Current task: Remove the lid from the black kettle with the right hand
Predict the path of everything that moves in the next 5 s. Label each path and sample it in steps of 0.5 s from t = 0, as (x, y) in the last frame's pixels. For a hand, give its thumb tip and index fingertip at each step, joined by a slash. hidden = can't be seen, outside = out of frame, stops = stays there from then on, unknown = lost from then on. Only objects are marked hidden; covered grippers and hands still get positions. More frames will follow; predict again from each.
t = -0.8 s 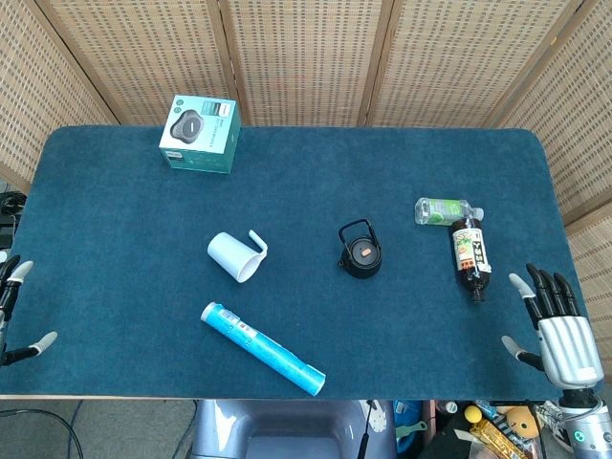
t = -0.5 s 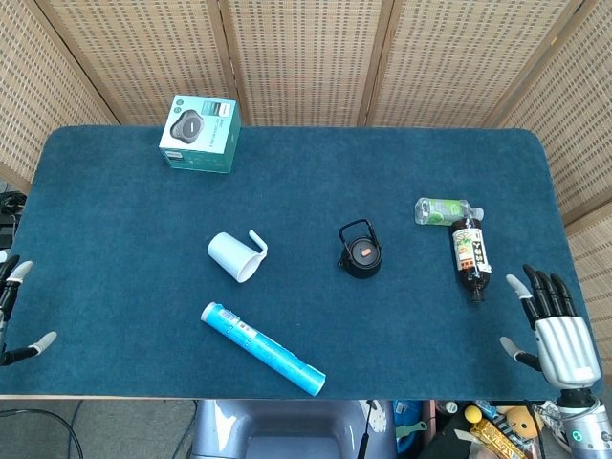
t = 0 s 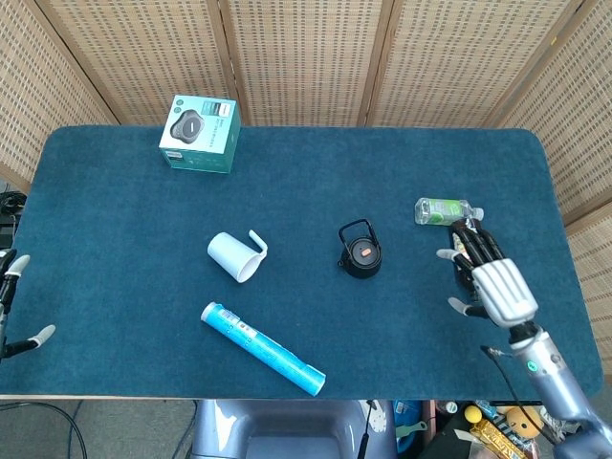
black kettle lid: (364, 251) (364, 251) (364, 251) (364, 251) (364, 251) (365, 253) (364, 251) (380, 284) (393, 304) (398, 304) (398, 304)
right robot hand: (450, 300)/(439, 252) (391, 259)/(383, 236) (367, 251)/(361, 238) (367, 255)/(361, 243) (370, 258)/(365, 247) (369, 257)/(365, 250) (368, 253)/(364, 247) (384, 286)/(380, 279) (400, 312)/(388, 288) (430, 324)/(411, 271) (459, 327)/(448, 268)

